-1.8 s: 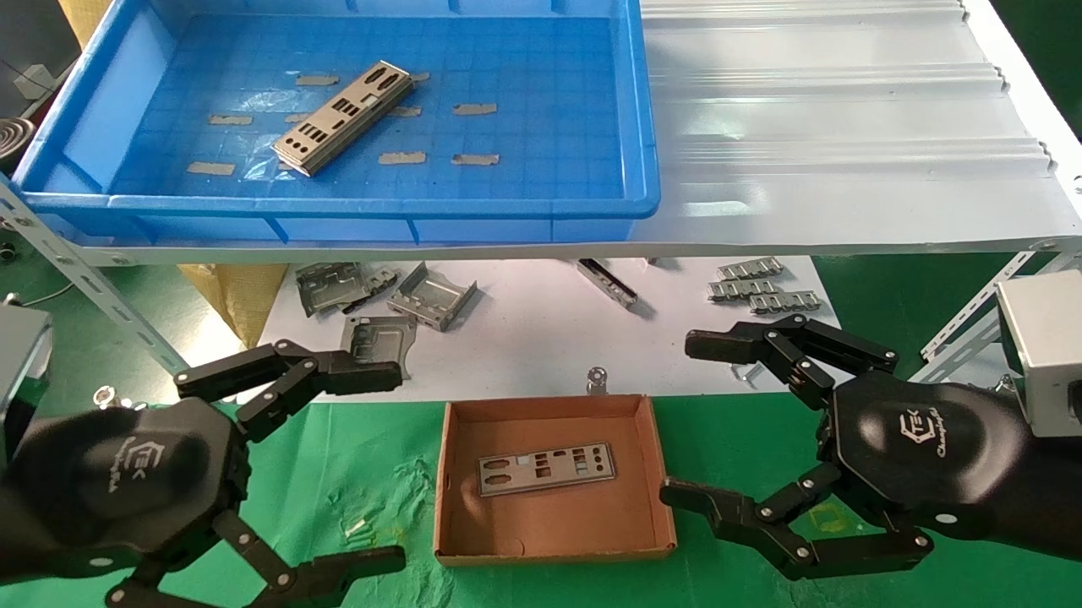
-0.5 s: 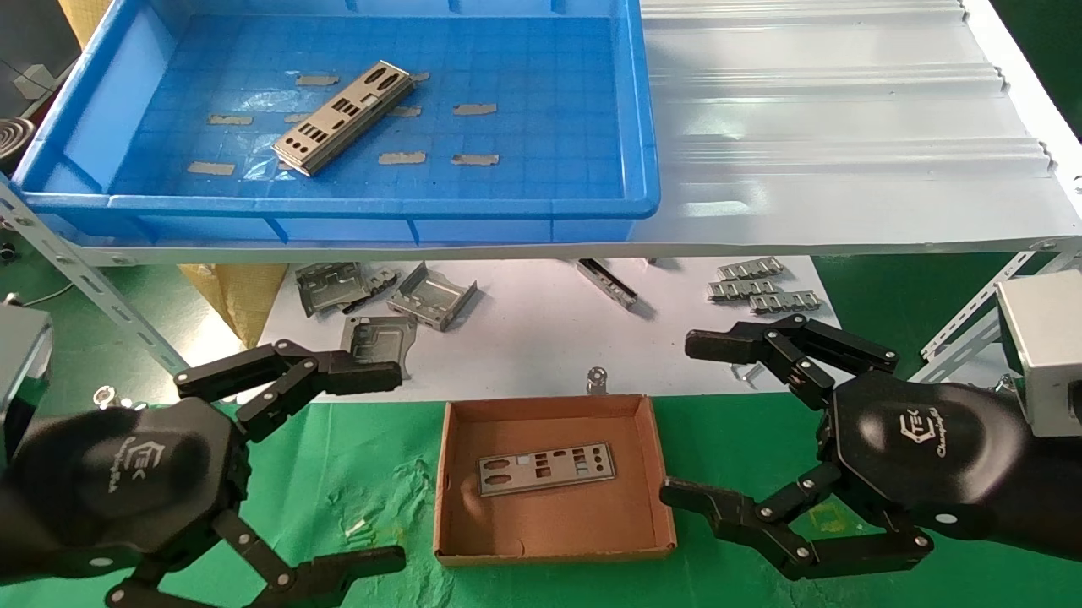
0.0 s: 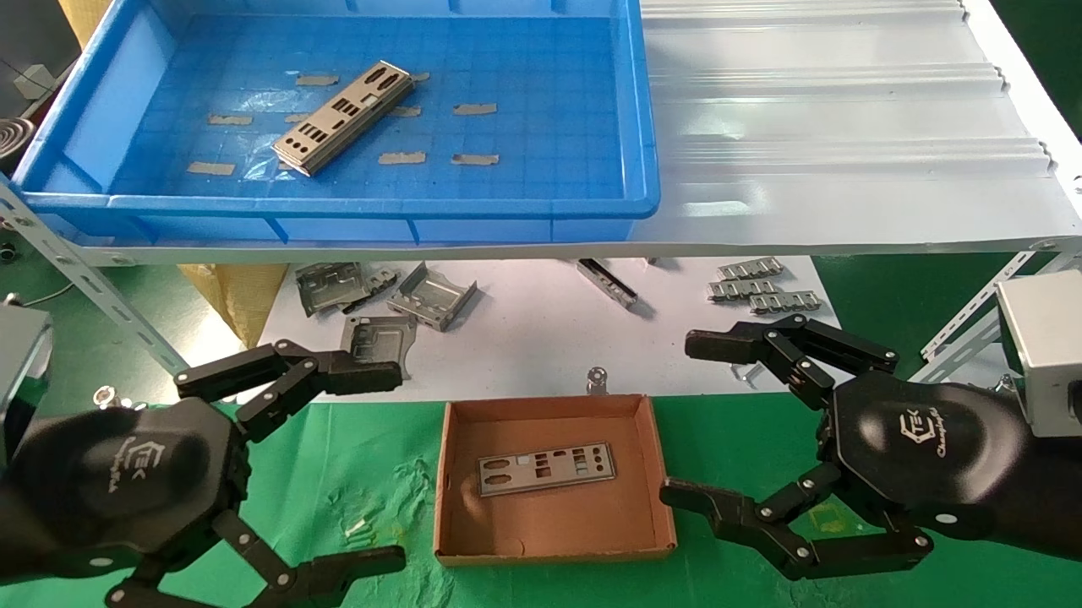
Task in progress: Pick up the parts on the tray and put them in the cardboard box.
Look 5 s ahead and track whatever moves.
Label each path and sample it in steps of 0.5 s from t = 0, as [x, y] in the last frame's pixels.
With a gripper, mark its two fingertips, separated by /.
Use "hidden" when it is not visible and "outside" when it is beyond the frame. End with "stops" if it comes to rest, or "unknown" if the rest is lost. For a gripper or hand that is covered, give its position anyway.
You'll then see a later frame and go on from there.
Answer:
perforated metal plate: [341, 115] [341, 115] [341, 115] [341, 115] [341, 115] [341, 115] [341, 115] [341, 115] [341, 114] [338, 105] [334, 76]
robot's left gripper: [391, 541]/[390, 395] [391, 541]/[390, 395] [391, 541]/[390, 395] [395, 484]/[389, 344] [413, 185]/[376, 108] [394, 87]/[341, 48] [387, 87]/[332, 53] [390, 97]/[336, 64] [390, 94]/[346, 65] [383, 84]/[359, 67] [382, 46]/[361, 32]
robot's right gripper: [670, 487]/[685, 339] [667, 482]/[681, 342] [654, 456]/[666, 357] [646, 421]/[651, 382] [646, 406]/[648, 397] [646, 405]/[647, 397] [646, 405]/[647, 397] [646, 413]/[649, 389] [650, 444]/[660, 365] [663, 476]/[677, 345] [670, 487]/[685, 339]

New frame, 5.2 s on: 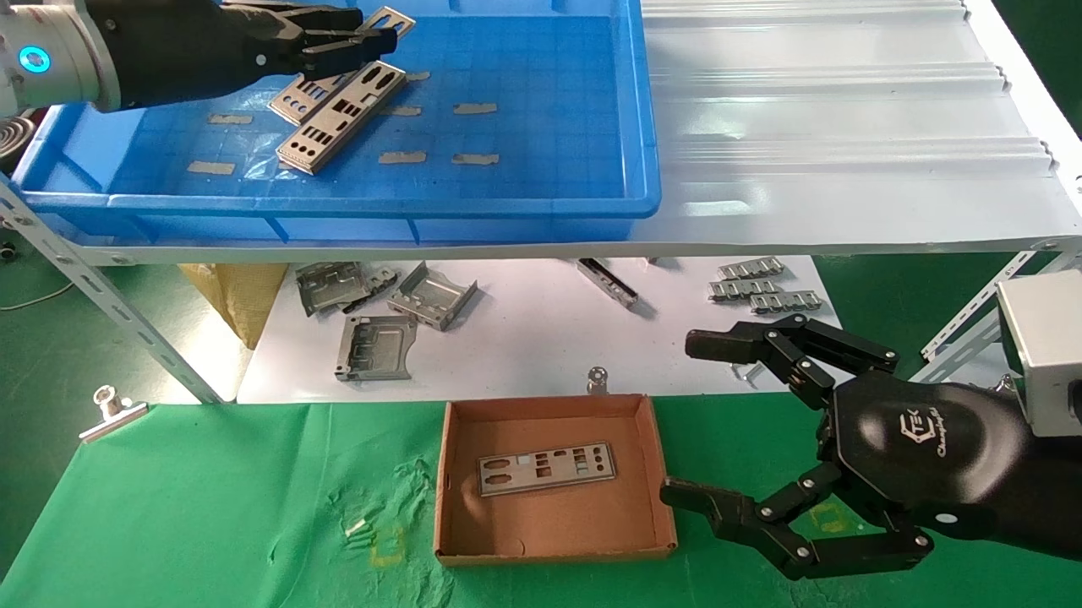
perforated metal plate: [341, 66] [460, 208] [506, 437] [518, 441] [530, 444] [543, 448] stops
robot's left gripper: [406, 47]/[386, 31] [511, 200]/[503, 170] [548, 425]/[549, 393] [577, 466]/[576, 438] [587, 461]/[586, 430] [611, 491]/[606, 434] [608, 496]/[597, 415] [569, 462]/[552, 377] [512, 441]/[494, 351] [450, 457]/[436, 350] [396, 533]/[394, 390]

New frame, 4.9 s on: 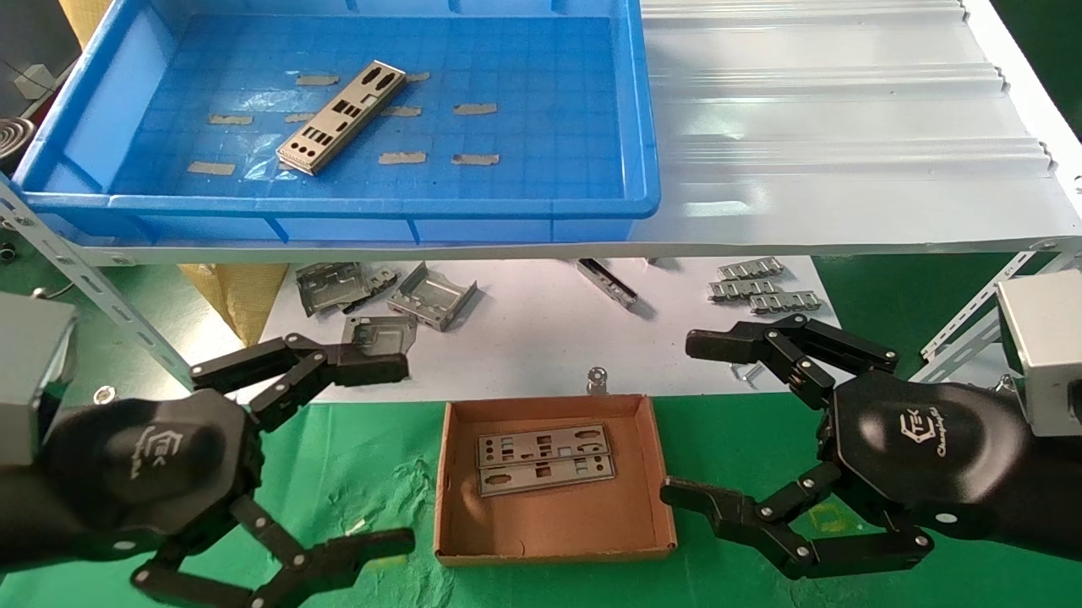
robot's left gripper: [404, 515]/[400, 380] [386, 557]/[388, 404] [390, 546]/[390, 397] stops

